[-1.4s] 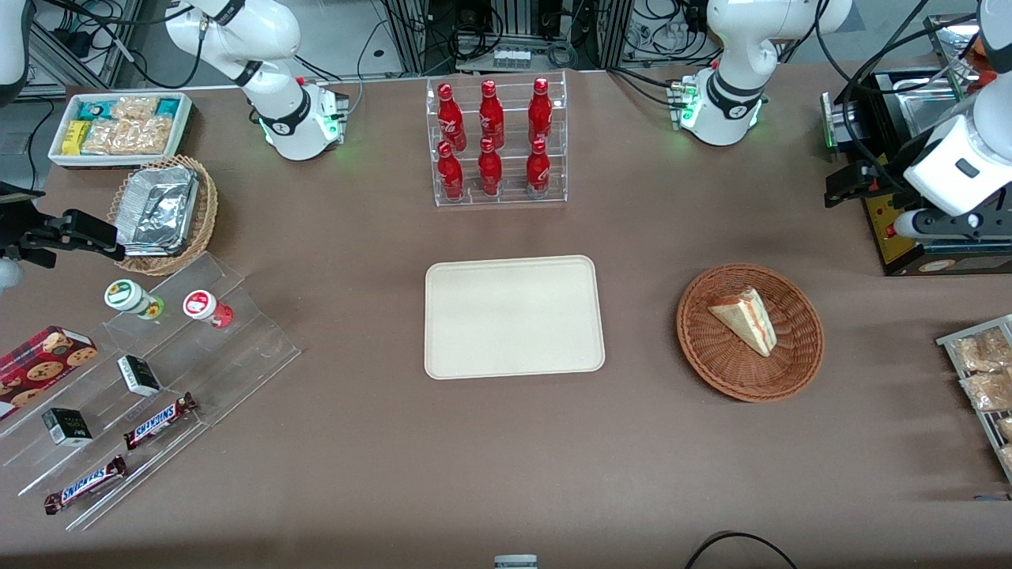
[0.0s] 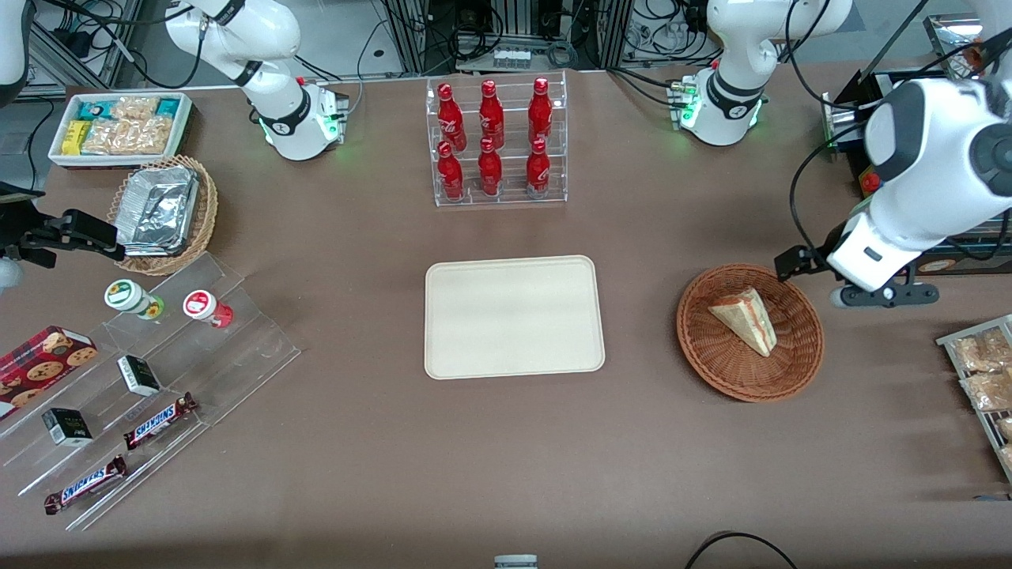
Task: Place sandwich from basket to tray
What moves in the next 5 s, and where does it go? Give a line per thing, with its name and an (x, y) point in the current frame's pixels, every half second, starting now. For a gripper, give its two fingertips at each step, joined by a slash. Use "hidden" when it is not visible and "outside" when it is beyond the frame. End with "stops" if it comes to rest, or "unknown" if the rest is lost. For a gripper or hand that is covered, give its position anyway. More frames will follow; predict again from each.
triangular sandwich: (745, 319) (745, 319) (745, 319) (745, 319) (745, 319) (745, 319) (746, 317) (727, 316) (645, 314) (555, 309) (512, 305)
gripper: (781, 277)/(834, 275) (760, 311)/(806, 301) (744, 325)/(776, 296) (738, 319)/(767, 290) (734, 320)/(762, 292) (731, 319)/(753, 298) (743, 311)/(753, 302) (726, 299)/(733, 294) (637, 289)/(646, 287) (551, 287)/(559, 286) (512, 282)/(520, 282)

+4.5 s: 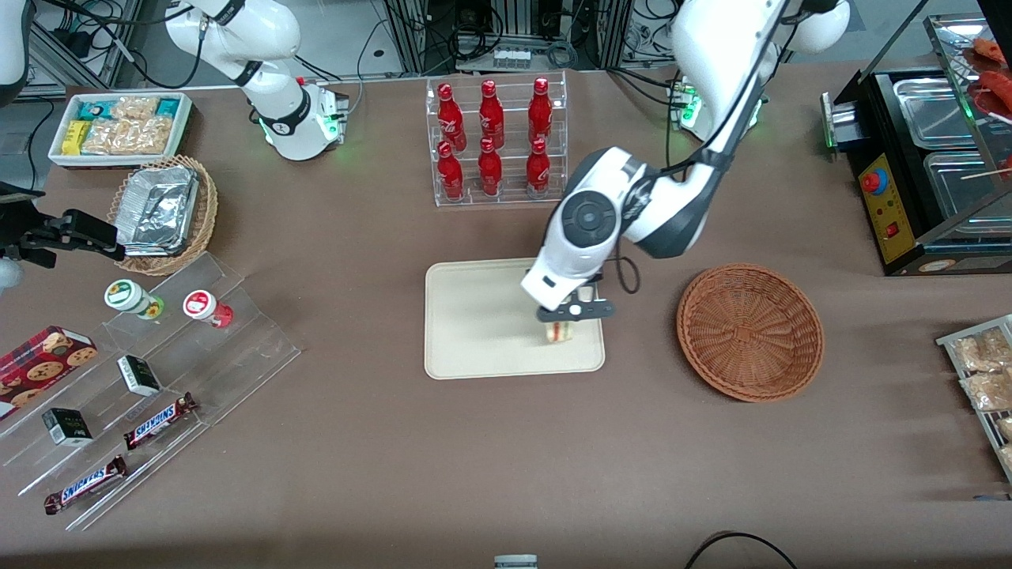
triangular sandwich: (558, 310) (513, 305) stops
gripper: (556, 287)/(564, 286) (514, 282)/(522, 282) (509, 293)/(517, 293) (509, 295)/(517, 294) (510, 296)/(518, 295) (495, 298)/(526, 295) (488, 291)/(533, 286) (520, 286)/(572, 278) (599, 289)/(653, 285) (711, 262)/(768, 264) (768, 230)/(827, 232)

